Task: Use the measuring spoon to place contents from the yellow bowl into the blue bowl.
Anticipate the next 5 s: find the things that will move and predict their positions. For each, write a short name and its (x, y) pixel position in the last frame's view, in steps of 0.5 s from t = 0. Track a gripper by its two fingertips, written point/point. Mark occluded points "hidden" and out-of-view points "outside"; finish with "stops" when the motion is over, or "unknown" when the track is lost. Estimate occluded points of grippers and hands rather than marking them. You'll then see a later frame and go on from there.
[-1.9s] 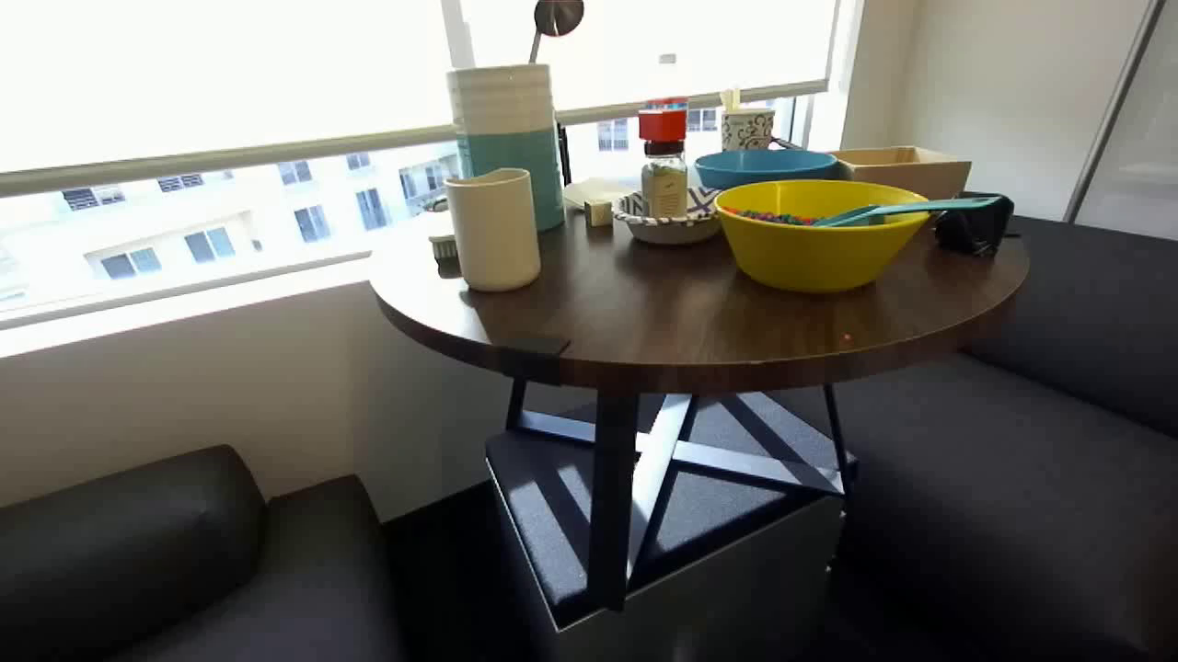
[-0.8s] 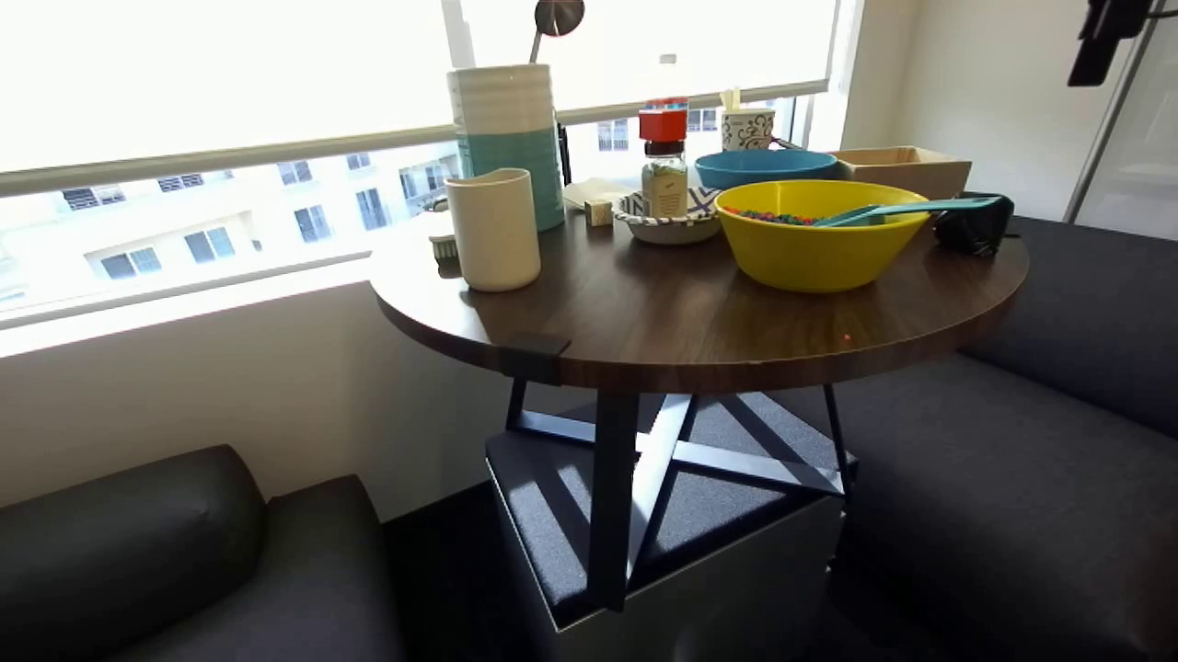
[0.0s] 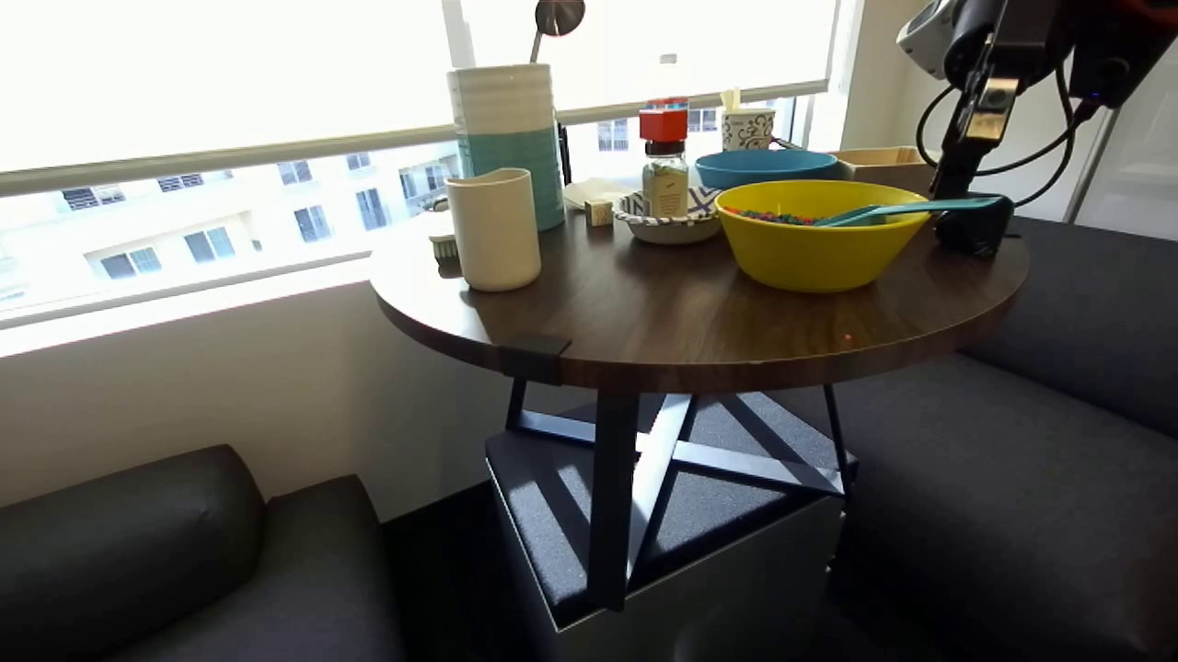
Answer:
teal measuring spoon: (872, 221) (872, 221) (872, 221) (872, 221) (871, 221) (865, 191) (872, 147) (887, 174) (889, 199) (865, 206) (837, 210)
gripper: (942, 219)/(979, 152) (956, 226)/(990, 155) (962, 238)/(992, 171) (961, 232)/(972, 202) (961, 222)/(967, 203) (957, 199)/(958, 193) (963, 138)/(962, 134) (982, 151)/(981, 149) (978, 175)/(979, 175) (958, 184)/(958, 184) (915, 192)/(915, 190)

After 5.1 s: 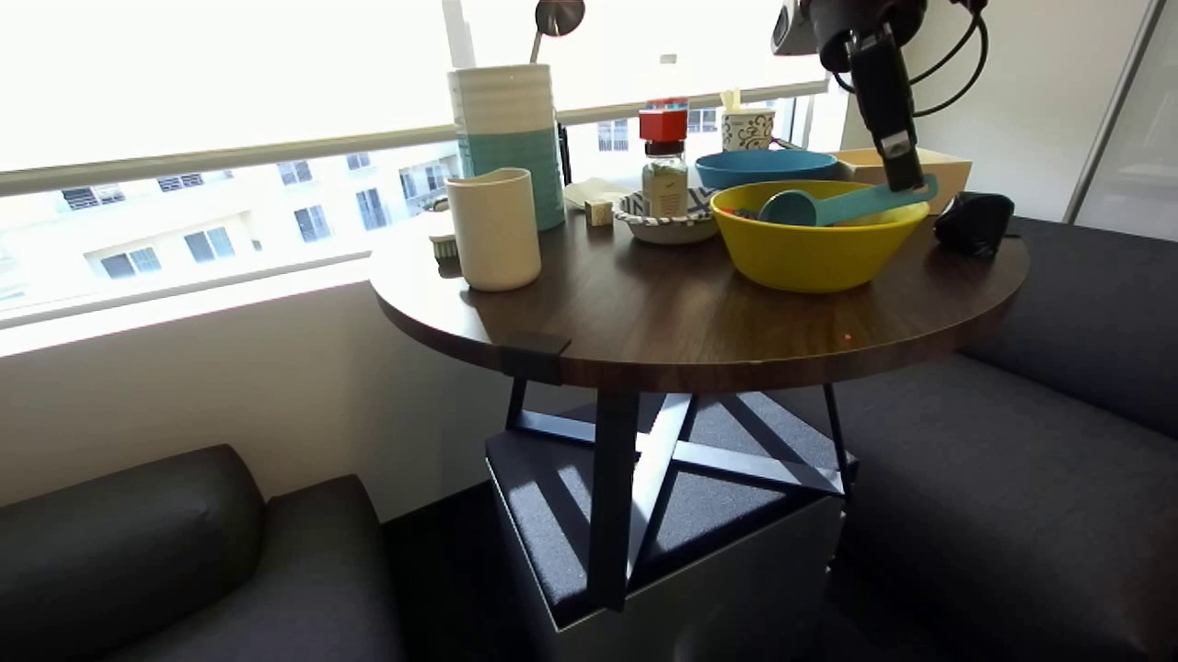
teal measuring spoon: (828, 210) (817, 194) (814, 177) (830, 140) (844, 109) (839, 109) (827, 107) (806, 110) (809, 125) (820, 127) (825, 107)
scoop of colorful candies: (760, 222) (760, 216) (762, 200) (782, 162) (799, 128) (797, 126) (789, 123) (776, 125) (781, 141) (789, 145) hidden
gripper: (908, 191)/(908, 189) (902, 176)/(901, 171) (897, 158)/(896, 152) (915, 127)/(915, 120) (928, 89)/(928, 82) (928, 84)/(928, 77) (890, 100)/(890, 94) (852, 101)/(850, 97) (851, 127)/(848, 124) (871, 124)/(869, 123) (883, 100)/(881, 100)

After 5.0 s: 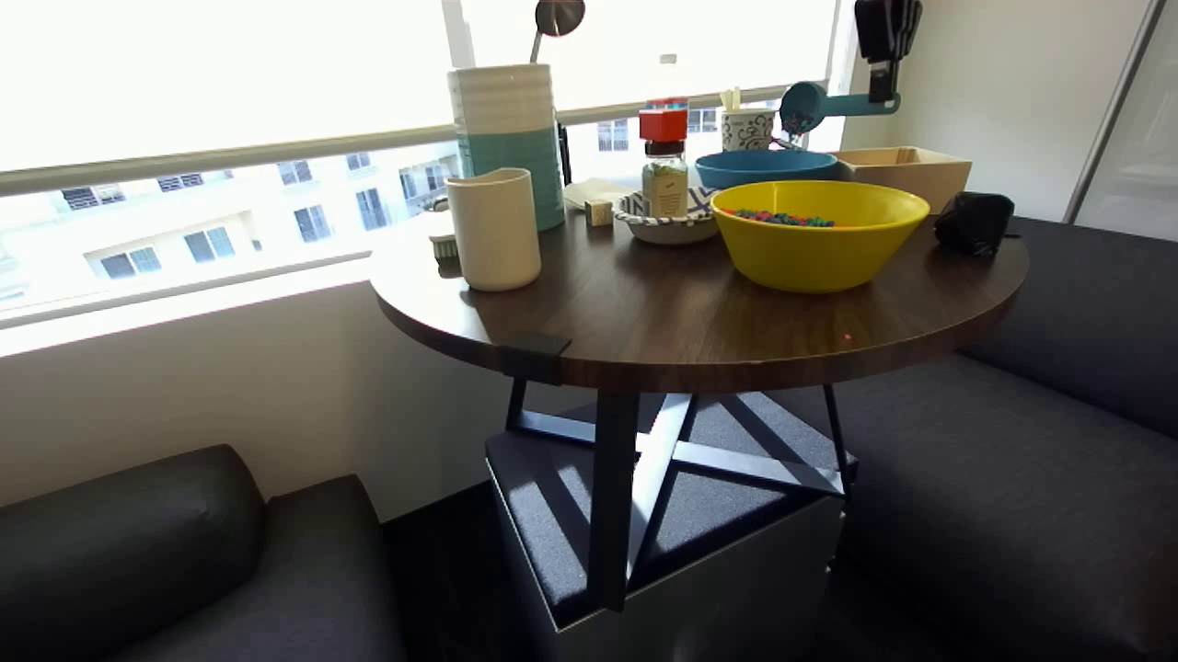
teal measuring spoon: (825, 107) (811, 112) (804, 112) (806, 107) (810, 105) (847, 104) (883, 103) (886, 152) (872, 205) (869, 219) (869, 219)
gripper: (883, 100)/(881, 100) (867, 108)/(866, 109) (861, 108)/(861, 110) (863, 103)/(863, 106) (871, 105)/(871, 106) (945, 82)/(947, 80) (982, 88)/(986, 82) (988, 119)/(989, 113) (962, 155)/(961, 143) (938, 169)/(930, 121) (890, 118)/(881, 63)

